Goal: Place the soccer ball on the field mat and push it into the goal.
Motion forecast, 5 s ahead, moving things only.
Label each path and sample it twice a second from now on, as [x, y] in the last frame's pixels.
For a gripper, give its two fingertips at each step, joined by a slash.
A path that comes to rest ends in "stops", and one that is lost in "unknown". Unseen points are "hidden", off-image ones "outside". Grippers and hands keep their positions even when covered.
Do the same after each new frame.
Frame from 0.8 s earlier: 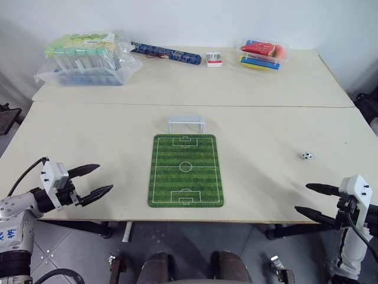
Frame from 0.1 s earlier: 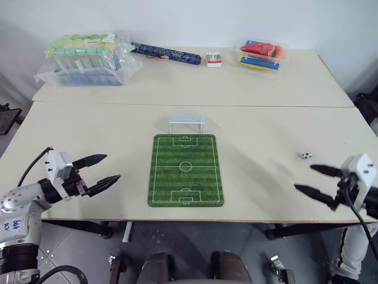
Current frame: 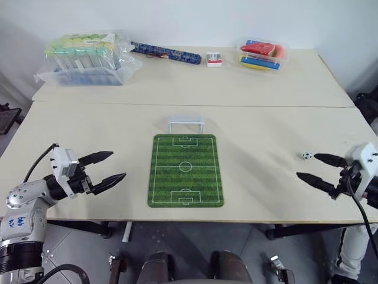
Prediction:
small black and white soccer ball: [307, 156] [307, 156] [307, 157] [251, 168] [193, 186] [178, 195] [180, 194] [181, 193] [181, 193] [181, 183] [182, 157]
left gripper: [113, 152]/[126, 173] [134, 153]/[145, 177] [138, 155]/[149, 179] [133, 163]/[141, 187] [130, 176]/[135, 202] [128, 180]/[135, 206] [129, 176]/[136, 202] [129, 174]/[136, 200] [125, 173]/[133, 200] [118, 166]/[127, 192] [106, 162]/[118, 185]
right gripper: [314, 155]/[297, 173] [312, 150]/[293, 163] [306, 153]/[294, 160] [245, 164]/[242, 172] [186, 182]/[187, 192] [171, 191]/[173, 202] [172, 191]/[174, 202] [169, 189]/[172, 200] [171, 195]/[172, 201] [186, 192]/[186, 198] [217, 173]/[215, 187]

